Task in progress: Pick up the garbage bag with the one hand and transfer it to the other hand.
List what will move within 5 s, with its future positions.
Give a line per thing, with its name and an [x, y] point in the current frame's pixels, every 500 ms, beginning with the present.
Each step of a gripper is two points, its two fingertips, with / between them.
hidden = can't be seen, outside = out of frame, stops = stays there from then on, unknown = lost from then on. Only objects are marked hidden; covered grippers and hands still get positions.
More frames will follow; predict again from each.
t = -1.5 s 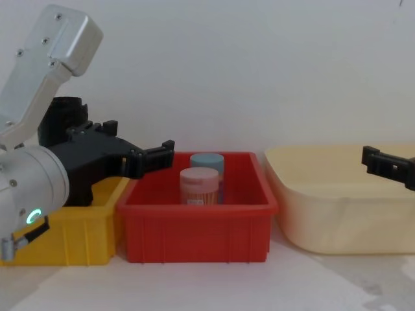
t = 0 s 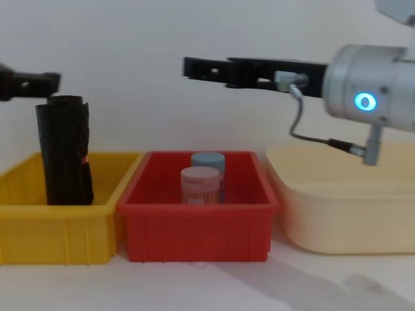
left gripper: [52, 86]/[60, 82] [35, 97]/[43, 93] [40, 103]/[48, 99] [58, 106]/[67, 102] [74, 110]/[82, 106] [76, 115]/[82, 112] [74, 117]/[80, 114] [74, 118]/[79, 114] [72, 118]/[77, 115] [70, 119]/[74, 115] [67, 119]/[70, 116]
right gripper: [184, 67]/[195, 71] [161, 78]/[173, 81] [153, 90]/[166, 92] [156, 102]/[168, 104] [159, 112]/[171, 114] [168, 123]/[181, 124] [174, 147]/[191, 145] [174, 167]/[194, 162] [175, 177]/[192, 170] [177, 181]/[190, 175] [180, 181]/[189, 176]

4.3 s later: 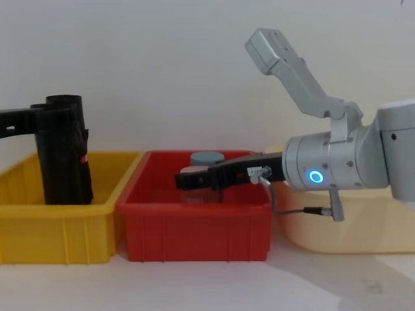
black garbage bag roll: [60, 170] [58, 170] [56, 170] [56, 170] [58, 135] [76, 44] [138, 0] [210, 2] [249, 14] [287, 26] [304, 32]
toothpick jar with pink lid: [200, 201] [202, 200] [203, 200] [203, 200] [204, 174] [225, 93] [288, 56] [350, 71] [369, 117] [388, 163] [396, 183]
left gripper: [71, 119]/[76, 115] [68, 119]/[72, 116] [66, 119]/[69, 116] [66, 119]/[69, 116] [69, 84]/[74, 81] [83, 0]/[87, 0] outside outside outside [314, 0]/[315, 0] [315, 0]/[317, 0]
right gripper: [176, 181]/[191, 174] [179, 181]/[189, 176] [181, 181]/[189, 176] [181, 181]/[189, 176] [182, 153]/[190, 151] [207, 71]/[215, 71] [270, 34]/[277, 35] [331, 45]/[338, 45] [341, 60]/[354, 61] [352, 76]/[370, 77] [333, 78]/[371, 70]

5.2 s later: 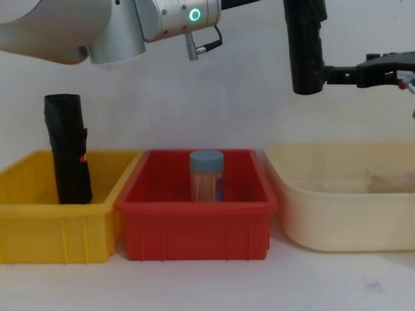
black garbage bag roll: [305, 32] [304, 32] [305, 34] [305, 34] [305, 34] [303, 34] [301, 36] [301, 37] [316, 40] [353, 67] [379, 168]
right gripper: [318, 75]/[367, 62] [305, 72]/[353, 57] [295, 67]/[339, 52] [286, 64]/[328, 50] [278, 62]/[318, 48] [275, 65]/[302, 53] [276, 65]/[293, 56] [278, 66]/[292, 57] [292, 69]/[307, 61] [333, 81]/[349, 72] [378, 98]/[409, 91]

